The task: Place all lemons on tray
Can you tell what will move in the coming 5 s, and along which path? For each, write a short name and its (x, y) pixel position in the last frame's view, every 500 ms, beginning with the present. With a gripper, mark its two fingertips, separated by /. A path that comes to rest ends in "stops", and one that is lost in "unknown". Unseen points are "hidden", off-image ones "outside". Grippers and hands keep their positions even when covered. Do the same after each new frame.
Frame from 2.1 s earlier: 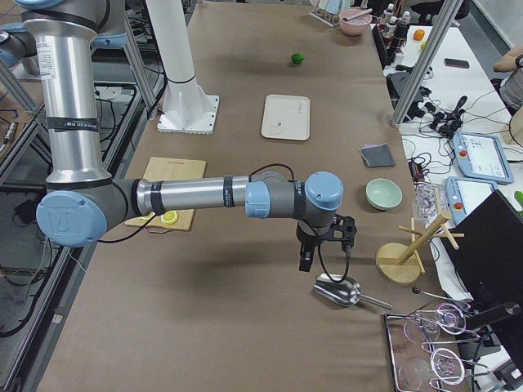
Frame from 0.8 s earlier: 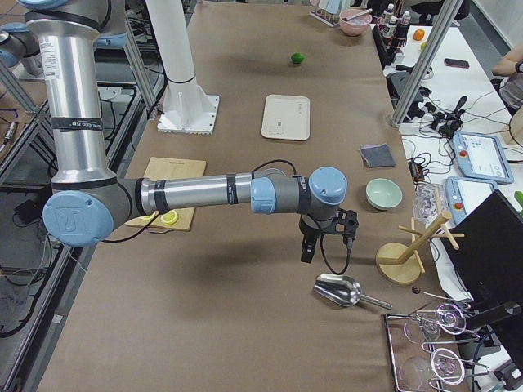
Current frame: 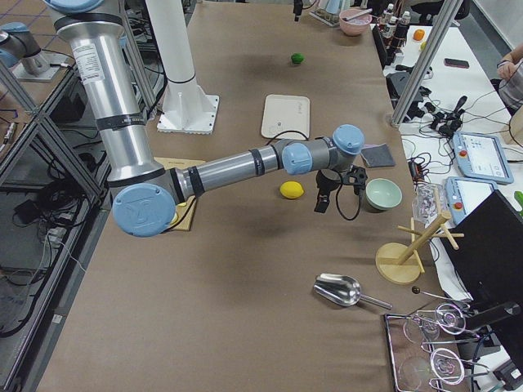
yellow lemon: (292, 189) (292, 189) (292, 189) (292, 189) (292, 189) (292, 189) (292, 189) (300, 175) (307, 160) (303, 147) (298, 134)
green lime: (297, 58) (297, 58) (297, 58) (297, 58) (297, 58) (297, 56) (297, 49) (297, 44) (297, 40) (298, 44) (299, 48)
robot's left gripper: (295, 12)/(296, 19) (290, 27)/(291, 35) (294, 42)/(295, 50) (296, 48)/(297, 56) (297, 52)/(297, 60) (298, 54)/(298, 58) (297, 46)/(297, 50) (295, 37)/(295, 42) (297, 36)/(298, 42) (299, 39)/(301, 45) (297, 45)/(299, 50)
robot's right gripper: (319, 190)/(317, 212) (321, 174)/(321, 193) (312, 171)/(314, 189) (305, 176)/(307, 194) (299, 177)/(301, 195) (293, 180)/(295, 198) (288, 184)/(290, 199) (291, 180)/(292, 194) (306, 154)/(307, 168) (313, 124)/(314, 137) (302, 116)/(304, 129)

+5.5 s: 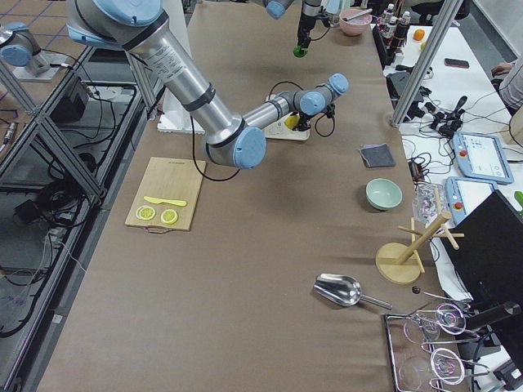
green lime: (300, 51) (299, 61) (297, 71) (295, 87) (292, 101) (288, 109) stops
robot's left gripper: (299, 48)/(301, 53) (299, 54)/(301, 59) (296, 67)/(299, 72) (293, 84)/(297, 90) (290, 99)/(294, 105) (286, 105)/(291, 111) (284, 104)/(291, 112) (287, 77)/(293, 86) (297, 43)/(300, 52) (291, 26)/(291, 35) (293, 12)/(291, 20)
robot's right gripper: (290, 118)/(293, 130) (285, 123)/(288, 134) (293, 120)/(296, 137) (311, 124)/(313, 142) (305, 152)/(305, 172) (290, 174)/(290, 196) (297, 207)/(299, 231) (304, 224)/(303, 250) (304, 231)/(300, 257) (302, 231)/(298, 257) (301, 236)/(297, 262)

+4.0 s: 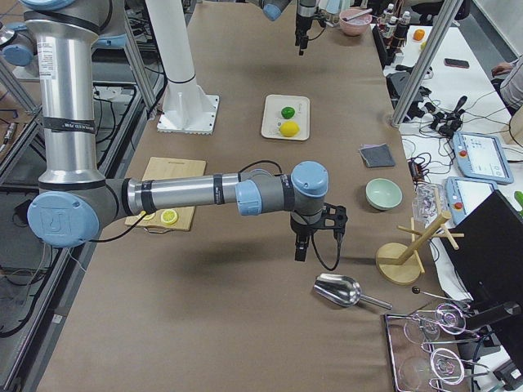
robot's left gripper: (297, 45)/(300, 53) (292, 27)/(292, 36) (293, 13)/(291, 21) (288, 5)/(284, 13) (279, 4)/(274, 11) outside/(272, 3) outside stops
robot's right gripper: (304, 231)/(300, 257) (302, 231)/(298, 257) (301, 235)/(297, 262) (302, 237)/(297, 263) (298, 239)/(293, 266) (296, 242)/(290, 268) stops

